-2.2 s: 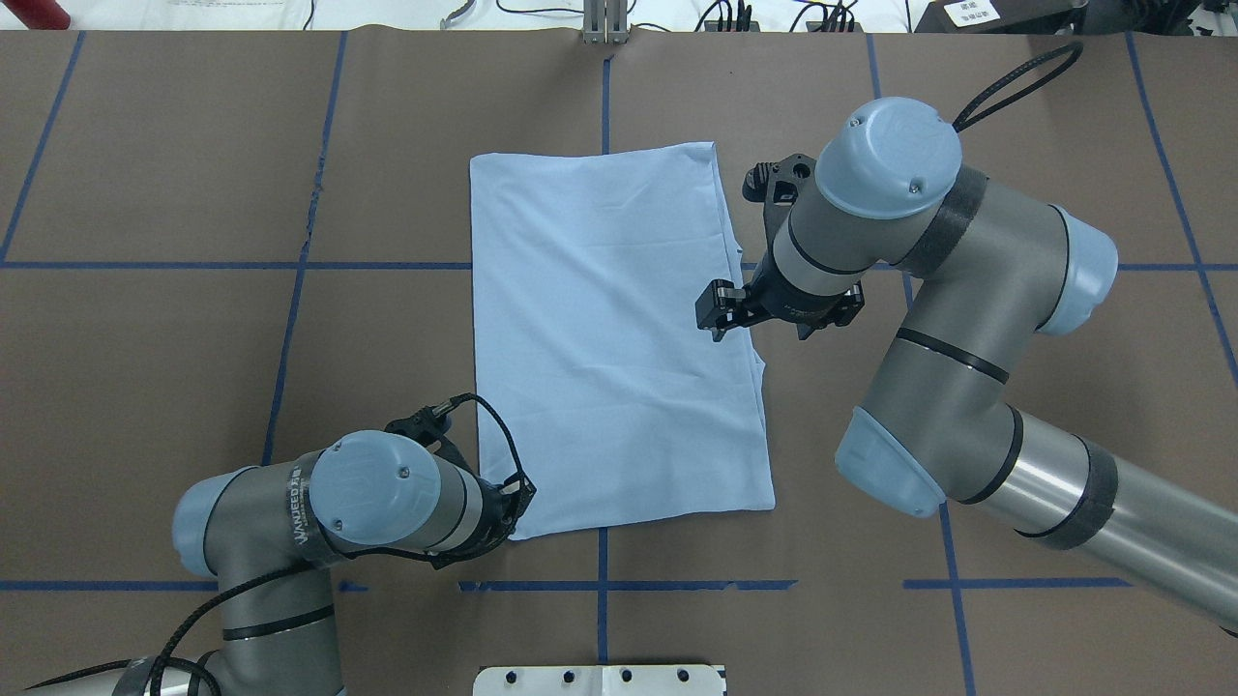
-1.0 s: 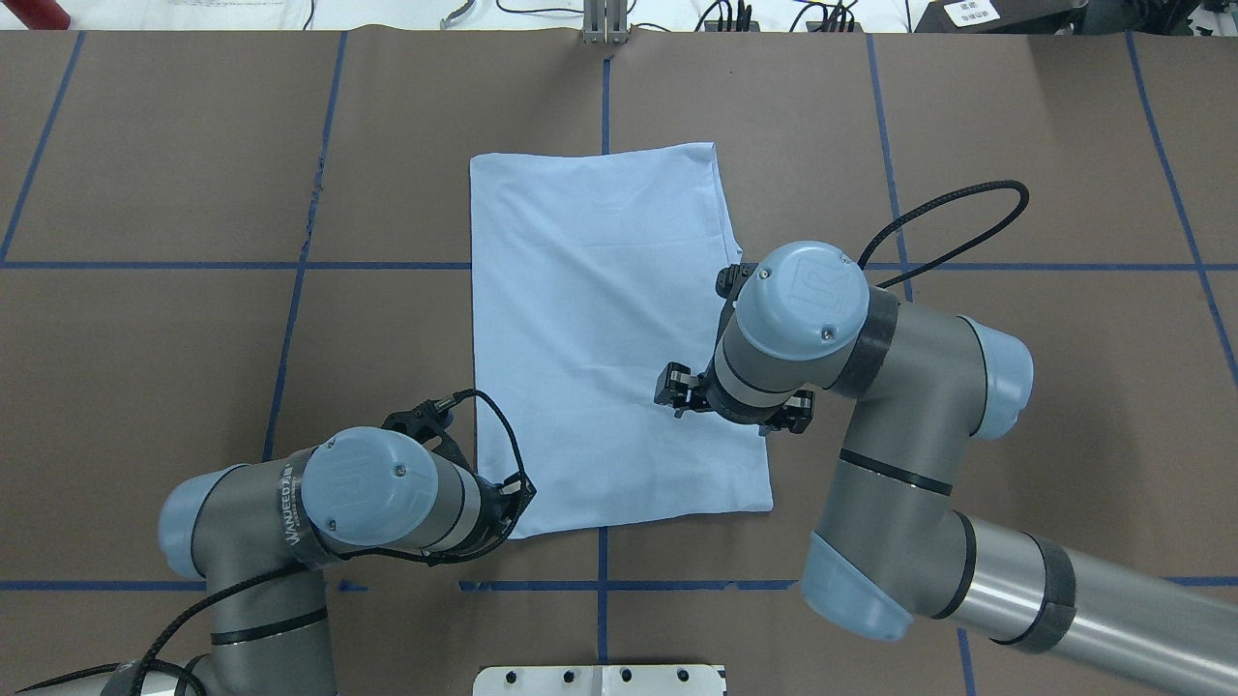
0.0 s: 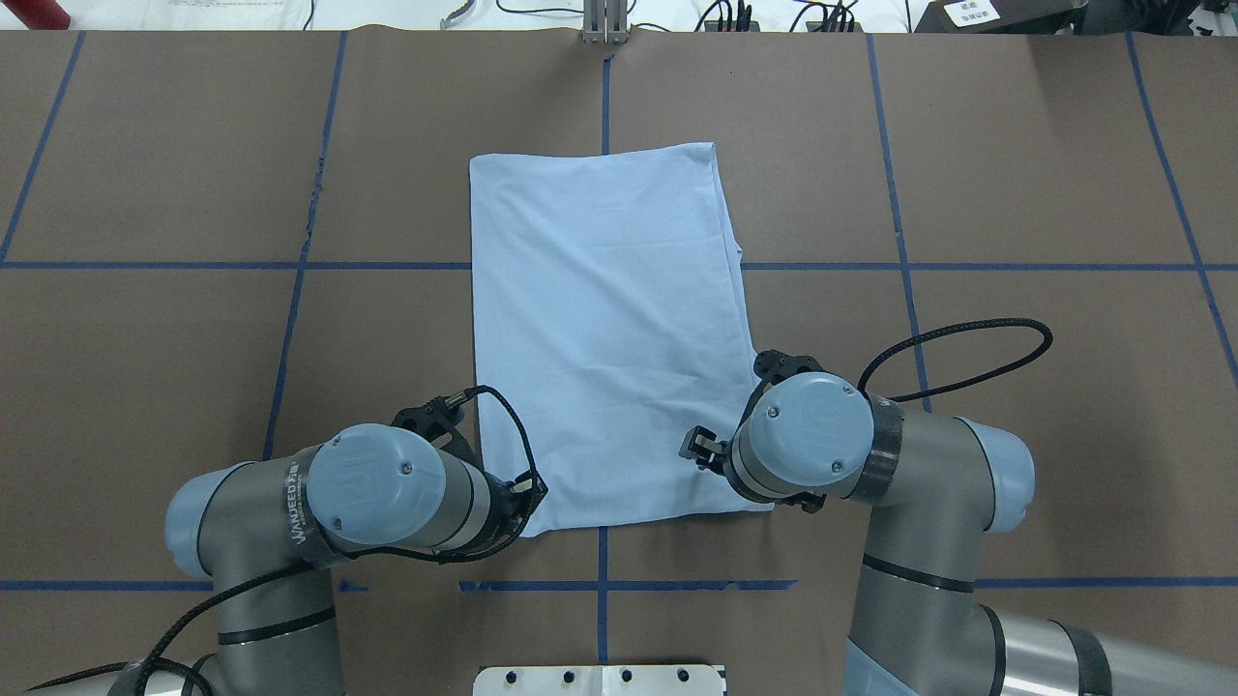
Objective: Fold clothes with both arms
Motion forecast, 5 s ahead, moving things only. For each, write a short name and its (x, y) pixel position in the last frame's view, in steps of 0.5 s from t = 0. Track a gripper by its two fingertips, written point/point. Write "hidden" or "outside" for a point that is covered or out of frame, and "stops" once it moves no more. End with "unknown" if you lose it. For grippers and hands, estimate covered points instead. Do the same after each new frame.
light blue garment: (613, 338) (613, 338) (613, 338) (614, 339) (614, 341) (615, 342) (619, 344) (613, 352) (600, 378) (592, 398) (589, 388)
robot's left gripper: (515, 522)/(518, 521) (520, 522)/(522, 520) (520, 521)/(522, 520) (520, 522)/(523, 520) (520, 521)/(523, 519) (521, 521)/(523, 519) (521, 520)/(523, 519) (520, 523)/(522, 521) (505, 573)/(508, 571) (496, 611)/(499, 609) (477, 513)/(480, 511)
robot's right gripper: (704, 463)/(775, 493) (716, 480)/(786, 510) (713, 492)/(783, 521) (711, 494)/(781, 523) (717, 499)/(769, 520) (725, 504)/(755, 516) (737, 501)/(738, 502) (725, 489)/(726, 490) (713, 518)/(715, 519) (706, 566)/(708, 567) (699, 473)/(701, 474)

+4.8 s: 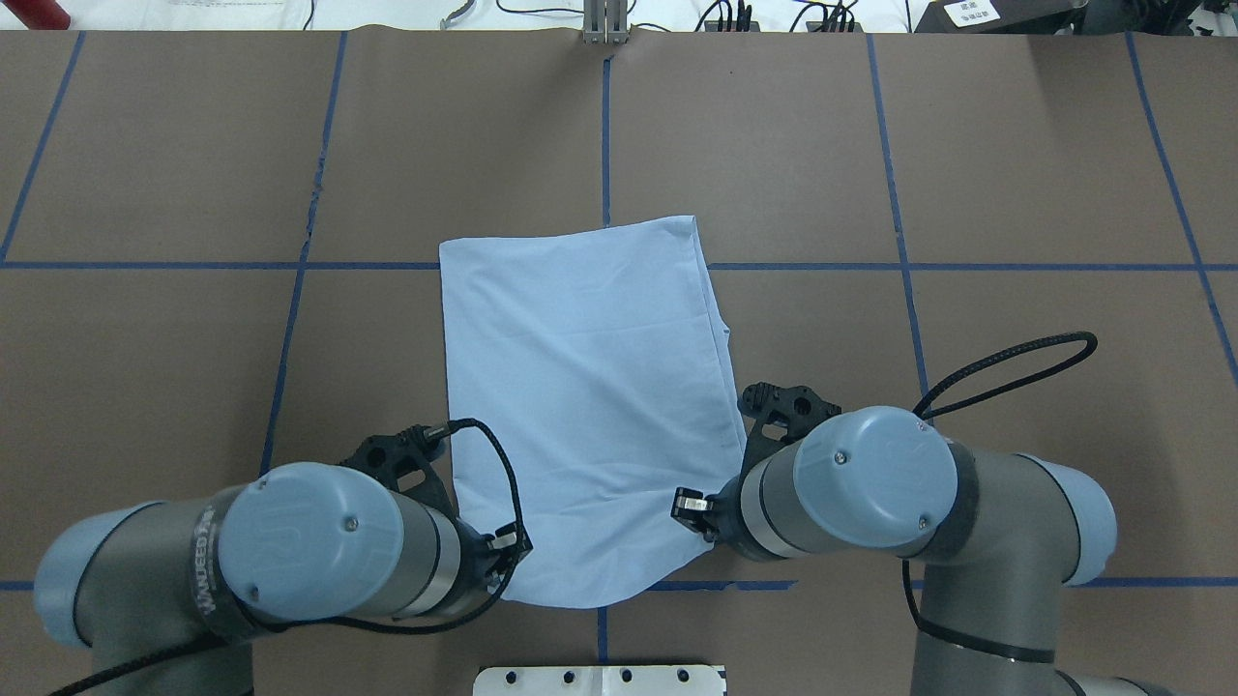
light blue garment: (588, 408) (590, 370) (590, 351) (590, 337) (587, 320) stops
robot's left gripper: (490, 577)/(493, 575) (474, 445)/(477, 443) (474, 356)/(476, 354) (468, 318)/(470, 317) (450, 236)/(459, 230) (399, 205)/(456, 171) (336, 194)/(403, 171) (156, 158)/(230, 154) outside outside outside
robot's right gripper: (707, 532)/(709, 532) (688, 417)/(690, 417) (657, 326)/(658, 327) (655, 270)/(656, 271) (653, 211)/(656, 213) (666, 147)/(716, 175) (742, 119)/(807, 145) (943, 131)/(1016, 131) (1191, 184)/outside outside outside

